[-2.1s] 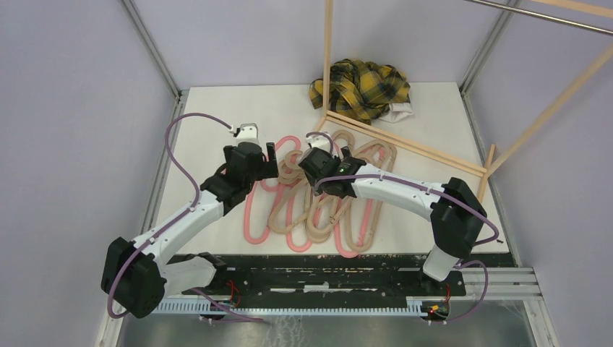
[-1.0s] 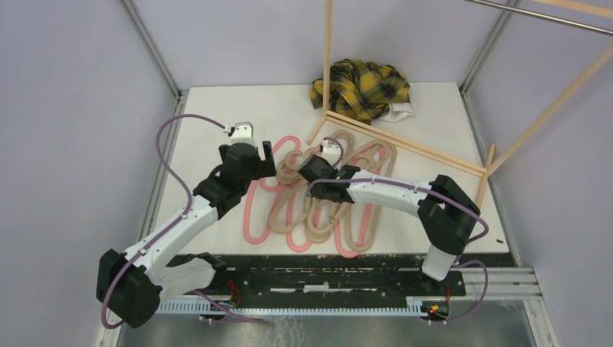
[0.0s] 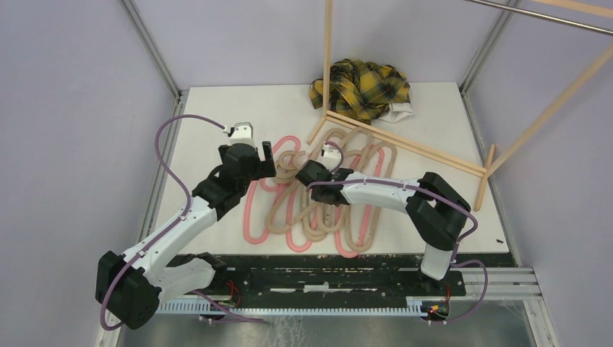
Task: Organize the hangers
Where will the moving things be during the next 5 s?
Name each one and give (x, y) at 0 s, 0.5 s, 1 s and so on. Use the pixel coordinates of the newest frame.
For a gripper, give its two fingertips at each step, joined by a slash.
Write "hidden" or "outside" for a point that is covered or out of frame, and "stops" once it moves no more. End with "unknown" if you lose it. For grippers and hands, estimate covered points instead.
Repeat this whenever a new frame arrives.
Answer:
beige hanger: (336, 178) (370, 135) (409, 86) (436, 56) (447, 47) (460, 43) (472, 54) (444, 46) (466, 49) (461, 55) (456, 61)
robot's left gripper: (244, 162)/(271, 159) (242, 162)/(270, 160) (243, 163)/(270, 160) (241, 163)/(269, 160) (241, 164)/(268, 160) (241, 164)/(268, 161) (241, 165)/(269, 161) (241, 165)/(269, 162) (243, 167)/(271, 164) (240, 172)/(267, 167) (226, 163)/(253, 154)
robot's right gripper: (322, 193)/(322, 193) (347, 186)/(347, 186) (376, 127)/(376, 127) (391, 74)/(391, 74) (401, 65)/(401, 65) (430, 59)/(430, 59) (441, 59)/(457, 77) (441, 69)/(464, 88) (347, 139)/(366, 140) (304, 212)/(320, 207) (278, 206)/(295, 205)

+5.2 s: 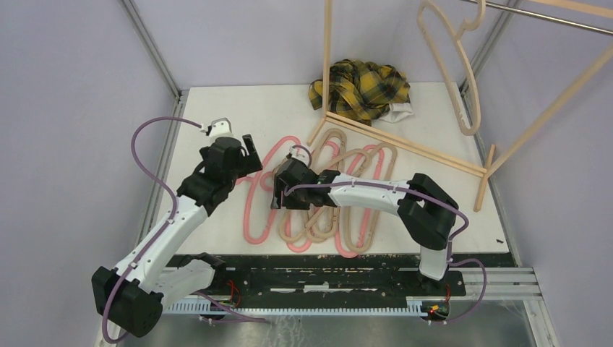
beige hanger: (454, 63) (457, 67) (459, 71) (456, 67) (454, 63) (455, 63) (452, 60) (453, 59) (449, 58) (461, 61) (480, 63)
beige hanger: (319, 189) (319, 189) (319, 189) (319, 190) (321, 187) (328, 157) (347, 93) (369, 49) (396, 40) (425, 39) (454, 50)
robot's right gripper: (273, 205)/(290, 206) (269, 204)/(289, 206) (279, 207)/(298, 210) (281, 206)/(299, 209) (296, 211)/(296, 211) (303, 191)/(306, 192) (306, 125)/(309, 125) (333, 73)/(336, 74) (358, 60)/(360, 61) (384, 57)/(386, 59) (399, 62)/(401, 64)

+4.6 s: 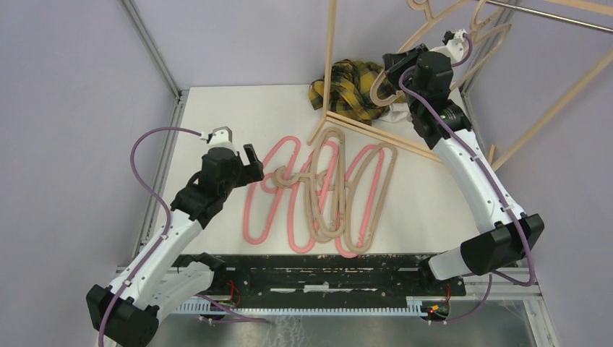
beige hanger: (466, 62) (486, 63) (515, 74) (527, 81) (529, 82) (528, 84) (533, 84) (532, 84) (531, 84) (521, 78) (522, 78)
beige hanger: (433, 38) (461, 54) (494, 66) (511, 71) (504, 70) (491, 70) (489, 77) (495, 82) (501, 78) (492, 72) (484, 70)
robot's right gripper: (389, 57)/(391, 58) (410, 66)/(411, 68) (438, 76)/(439, 78) (462, 82)/(463, 84) (476, 86)/(476, 88) (470, 91)/(475, 114) (482, 75)/(496, 103) (485, 67)/(508, 90) (485, 42)/(505, 55) (388, 47)/(406, 52) (394, 58)/(423, 61)

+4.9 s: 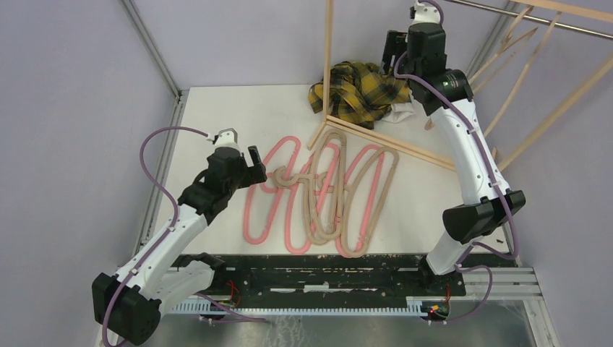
beige hanger: (523, 77) (512, 84) (528, 77) (534, 79) (535, 81) (528, 85) (521, 89) (517, 85) (509, 82) (500, 84) (503, 87)
beige hanger: (484, 69) (487, 77) (517, 77) (524, 78) (527, 80) (521, 84) (516, 87) (512, 82) (505, 80) (497, 82) (499, 85)
beige hanger: (322, 183) (322, 183) (322, 183) (322, 183) (322, 183) (322, 183) (322, 183) (322, 183) (322, 181) (321, 177) (344, 139)
robot's right gripper: (388, 60)/(415, 62) (431, 50)/(462, 54) (481, 65)/(511, 77) (518, 75)/(546, 94) (494, 82)/(524, 96) (422, 83)/(452, 86) (335, 145)/(358, 136) (306, 196)/(323, 186) (313, 211)/(325, 204) (323, 209)/(324, 208) (331, 195)/(332, 195)

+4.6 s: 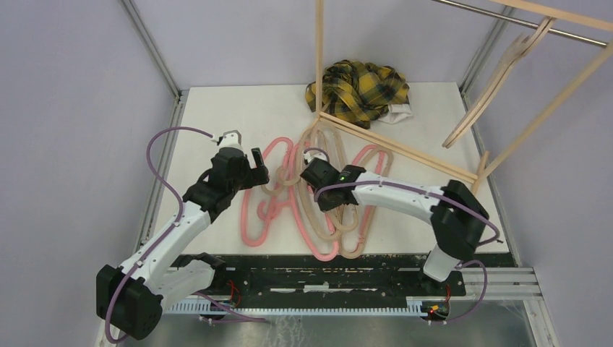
beige hanger: (498, 84) (505, 88) (513, 92) (512, 94) (521, 92) (527, 92) (516, 94) (515, 91) (510, 89) (508, 86) (510, 83)
beige hanger: (494, 82) (501, 86) (508, 91) (506, 92) (516, 90) (525, 90) (511, 92) (510, 89) (505, 86) (503, 84) (505, 81)
beige hanger: (321, 175) (353, 126) (384, 77) (412, 43) (438, 38) (452, 48) (410, 55) (429, 67) (419, 56) (414, 62) (418, 65)
robot's right gripper: (325, 205)/(326, 204) (337, 192)/(338, 191) (360, 112)/(362, 113) (371, 74)/(373, 75) (395, 65)/(397, 66) (412, 68)/(421, 75) (403, 73)/(429, 89) (433, 59)/(465, 69) (311, 104)/(336, 96) (304, 188)/(322, 177) (300, 230)/(315, 218)

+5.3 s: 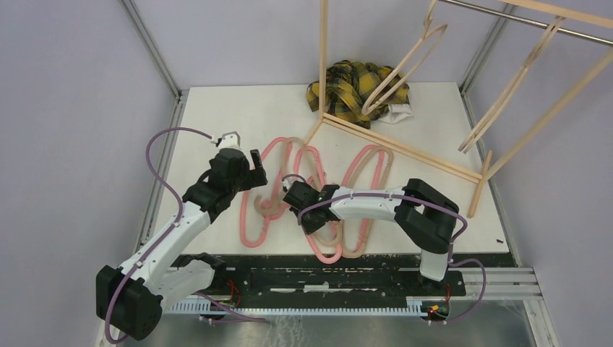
beige hanger: (512, 85) (516, 89) (520, 92) (521, 93) (522, 94) (523, 93) (524, 92) (525, 92) (526, 87) (529, 92) (532, 90)
beige hanger: (508, 82) (510, 87) (515, 90) (516, 91) (517, 92) (520, 91) (520, 90) (521, 90) (522, 85) (525, 90) (527, 88)
beige hanger: (408, 64) (418, 60) (419, 59) (415, 60) (417, 59) (422, 63) (425, 64) (424, 58) (429, 52) (442, 55) (476, 61)
beige hanger: (306, 195) (322, 169) (335, 145) (327, 110) (313, 83) (332, 60) (364, 35) (379, 25) (400, 27) (424, 33) (459, 54)
robot's right gripper: (308, 230)/(310, 229) (315, 218)/(317, 217) (331, 192)/(334, 192) (297, 154)/(299, 154) (267, 121)/(270, 121) (284, 93)/(287, 93) (316, 66)/(318, 67) (333, 51)/(334, 53) (352, 50)/(354, 52) (373, 62)/(374, 64) (402, 72)/(403, 74)

